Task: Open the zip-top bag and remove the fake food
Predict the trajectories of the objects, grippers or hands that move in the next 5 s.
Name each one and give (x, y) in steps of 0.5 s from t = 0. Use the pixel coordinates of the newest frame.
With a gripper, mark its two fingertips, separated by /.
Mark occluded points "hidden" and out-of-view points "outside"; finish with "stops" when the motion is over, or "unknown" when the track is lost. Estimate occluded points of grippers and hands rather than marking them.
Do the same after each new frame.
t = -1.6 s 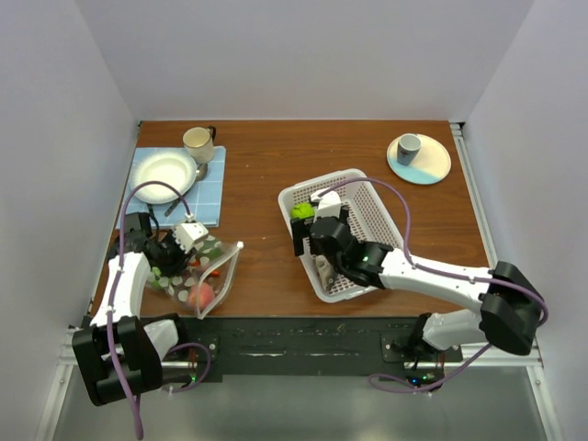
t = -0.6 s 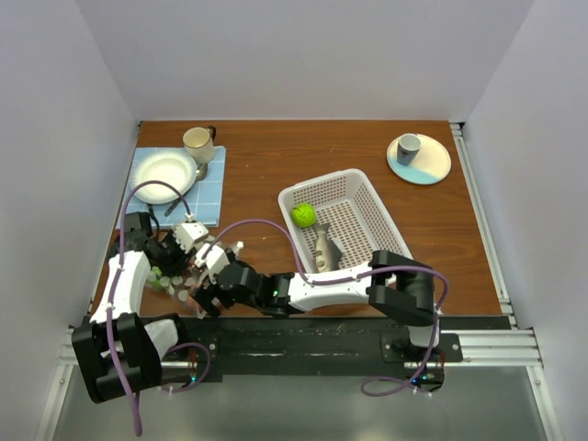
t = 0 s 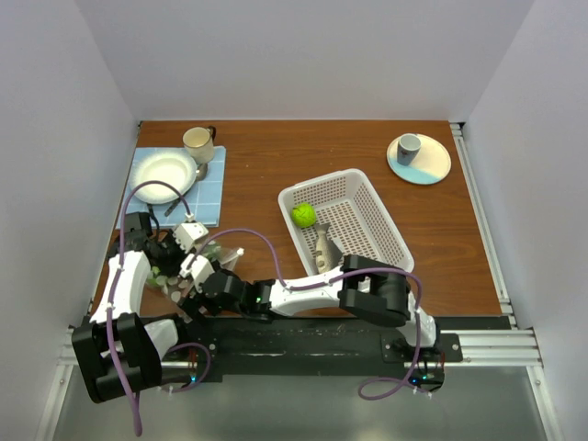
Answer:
pink toy peach: hidden hidden (231, 246) (276, 229) (329, 209) (340, 205) (333, 211) (342, 223) (348, 232) stops
robot's left gripper: (181, 259)/(186, 266) (180, 258)/(185, 265) (181, 259)/(186, 265) (181, 259)/(187, 265) (181, 227)/(181, 227) (159, 234)/(172, 242) (155, 237)/(165, 242) (156, 242)/(172, 248) (145, 234)/(169, 246) (148, 244)/(173, 254) (134, 244)/(157, 252)
robot's right gripper: (187, 311)/(206, 284) (188, 308)/(201, 290) (226, 263)/(244, 249) (283, 232)/(304, 222) (313, 232)/(345, 224) (273, 251)/(304, 236) (255, 267)/(283, 251) (244, 274)/(271, 256) (240, 275)/(267, 256) (246, 274)/(273, 255) (248, 273)/(276, 254)

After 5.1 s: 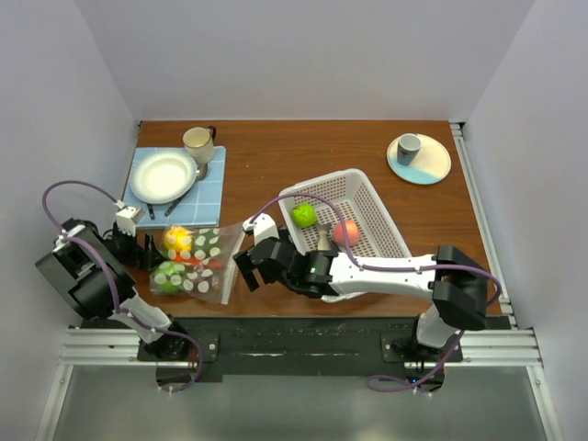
clear polka-dot zip-top bag: (197, 263) (203, 264) (206, 262) (212, 255) (216, 251) (211, 253) (208, 255) (211, 261) (214, 263) (217, 265) (221, 266)
round yellow-green toy citrus: (208, 243) (212, 243) (220, 243) (229, 239) (237, 237) (236, 242) (232, 241) hidden hidden hidden (272, 243)
orange toy carrot: (193, 260) (197, 262) (202, 261) (210, 255) (217, 251) (215, 253) (214, 256) (219, 264) (219, 268) (219, 268) (223, 266)
yellow toy pear: (177, 240) (182, 244) (193, 241) (204, 235) (213, 231) (210, 233) (211, 234) (220, 238) (221, 239) (224, 240) (230, 243)
dark purple toy plum: (199, 275) (207, 277) (211, 275) (220, 270) (226, 267) (222, 269) (215, 270) (210, 273) (210, 275) (212, 277) (216, 278)
smooth green toy fruit: (169, 277) (179, 282) (184, 278) (193, 271) (199, 266) (192, 266) (187, 263) (187, 264) (187, 264) (188, 267) (189, 270)
robot's left gripper: (144, 251)/(165, 259) (156, 247)/(171, 257) (189, 241)/(198, 252) (179, 222)/(179, 222) (198, 230)/(198, 230) (180, 235)/(180, 235) (184, 233)/(184, 233) (205, 245)/(205, 245) (208, 246)/(208, 246) stops
robot's right gripper: (246, 272)/(274, 253) (241, 275)/(268, 255) (235, 285)/(261, 266) (245, 288)/(271, 269) (256, 283)/(283, 265) (267, 268)/(296, 253) (249, 267)/(276, 253) (219, 264)/(245, 247) (221, 269)/(247, 252) (236, 269)/(255, 256) (290, 240)/(313, 231)

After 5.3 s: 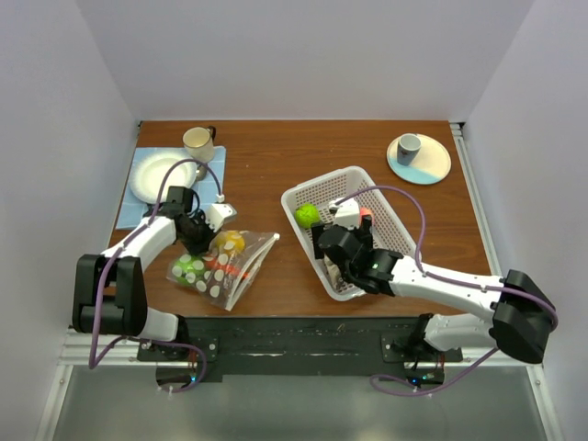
clear polka-dot zip-top bag: (221, 266) (221, 266) (221, 267) (215, 270) (216, 270) (220, 267) (222, 252) (226, 256) (227, 257) (226, 257) (222, 255)
white perforated basket: (350, 232) (350, 232) (350, 232) (350, 232) (350, 232) (350, 232) (354, 231) (377, 223) stops
pink toy peach: (360, 219) (358, 218) (358, 218) (358, 218) (358, 218) (358, 218) (360, 217) (372, 208) (374, 213) stops
bumpy green toy vegetable: (307, 216) (307, 216) (307, 216) (307, 216) (307, 216) (307, 216) (310, 215) (334, 211) stops
grey toy fish: (333, 252) (333, 252) (333, 252) (333, 252) (333, 252) (333, 252) (337, 251) (366, 245) stops
round yellow-green toy citrus: hidden (379, 250) (379, 253) (379, 252) (379, 252) (379, 252) (381, 251) (395, 246) stops
orange toy carrot: (223, 266) (223, 266) (221, 266) (216, 273) (217, 271) (227, 265) (254, 248) hidden hidden (351, 248) (351, 248)
dark purple toy plum: (216, 278) (216, 278) (216, 278) (209, 282) (209, 282) (213, 280) (217, 262) stops
robot's right gripper: (321, 238)/(354, 232) (280, 264)/(297, 252) (242, 286)/(255, 272) (219, 288)/(235, 268) (227, 284)/(237, 272) (244, 280)/(248, 275) (289, 270)/(295, 265) (347, 254)/(355, 253) (341, 249)/(375, 245) (298, 261)/(304, 258) (264, 259)/(274, 251)

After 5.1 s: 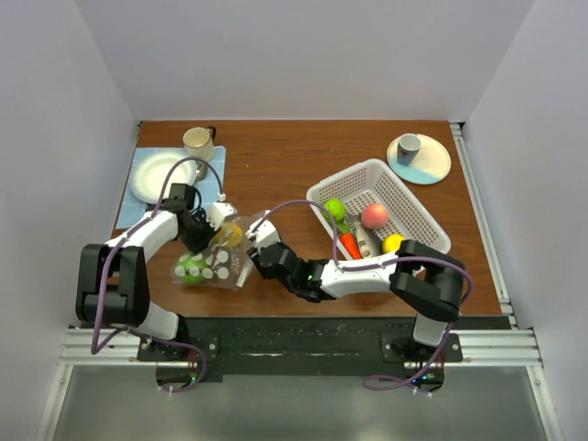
clear polka-dot zip-top bag: (220, 255) (218, 255) (221, 259) (226, 262) (227, 265) (230, 268) (234, 272) (236, 275) (236, 277) (233, 277) (225, 277)
pink toy peach: (374, 215) (374, 215) (374, 215) (374, 215) (374, 215) (374, 215) (374, 215) (373, 208) (369, 194) stops
yellow toy pear: (229, 234) (233, 235) hidden hidden (251, 256) (263, 256) (315, 247) (372, 233) (388, 225) stops
dark purple toy plum: (218, 262) (217, 262) hidden hidden hidden (226, 273) (227, 273) (228, 273) (228, 273) (228, 273) hidden
smooth green toy fruit: (191, 268) (190, 266) (195, 265) (199, 265) (199, 269) (200, 272) (201, 274) (201, 276) (201, 277) (201, 276) (197, 272)
robot's left gripper: (206, 249)/(206, 249) (209, 246)/(209, 246) (218, 246)/(218, 246) (226, 254)/(226, 254) (224, 257)/(224, 257) stops
robot's right gripper: (258, 258)/(268, 250) (251, 254)/(264, 245) (240, 268)/(262, 249) (232, 262)/(256, 241) (243, 255)/(253, 247) (262, 260)/(268, 255) (318, 241)/(325, 238) (344, 231)/(379, 231) (304, 259)/(315, 253) (262, 281)/(266, 276) (228, 291)/(243, 271)

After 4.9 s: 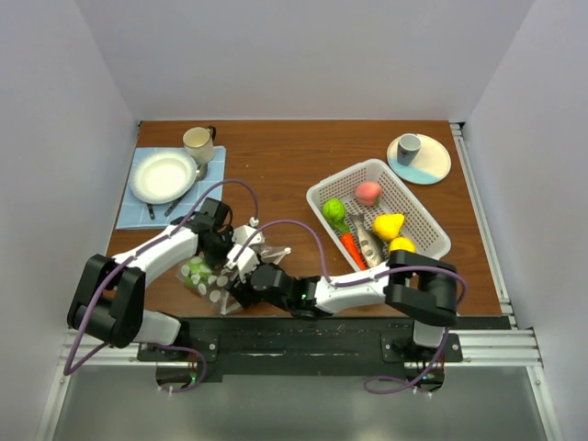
clear polka-dot zip-top bag: (226, 277) (221, 278) (223, 277) (231, 274) (238, 276) (239, 272) (228, 266) (224, 272) (219, 277) (216, 280) (218, 282)
dark purple toy plum: hidden hidden hidden (273, 268) (335, 236) hidden (382, 239) stops
smooth green toy fruit: (198, 273) (195, 270) (196, 270) (201, 275) (202, 279) (235, 283) (227, 282) (225, 287) (225, 292) (226, 295) (222, 296)
robot's left gripper: (223, 260)/(223, 260) (222, 260)/(222, 260) (221, 259)/(221, 259) (221, 258)/(221, 258) (220, 259)/(220, 259) (219, 239)/(220, 240) (208, 232)/(208, 232) (198, 243)/(207, 259) (194, 211)/(209, 238) (196, 270)/(205, 291) (206, 265)/(215, 286)
robot's right gripper: (231, 290)/(245, 271) (214, 291)/(231, 267) (219, 286)/(230, 272) (255, 273)/(268, 259) (328, 245)/(347, 240) (345, 231)/(376, 228) (312, 259)/(337, 247) (278, 290)/(298, 272) (265, 289)/(284, 271) (249, 288)/(269, 268) (230, 307)/(246, 283)

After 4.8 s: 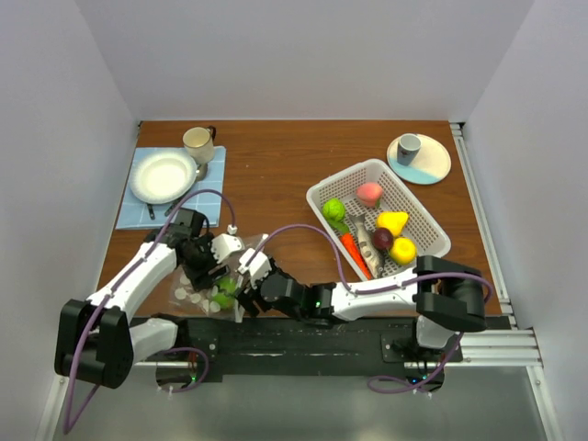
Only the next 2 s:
clear polka-dot zip-top bag: (217, 280) (220, 285) (219, 285) (223, 288) (229, 289)
smooth green toy fruit: (223, 293) (220, 301) hidden (254, 289) (288, 259)
robot's left gripper: (200, 265)/(210, 286) (210, 265)/(219, 285) (214, 262)/(223, 282) (211, 265)/(219, 284) (212, 252)/(221, 270)
robot's right gripper: (238, 298)/(256, 276) (222, 317)/(239, 289) (211, 311)/(229, 285) (245, 302)/(264, 278) (331, 219)/(363, 214)

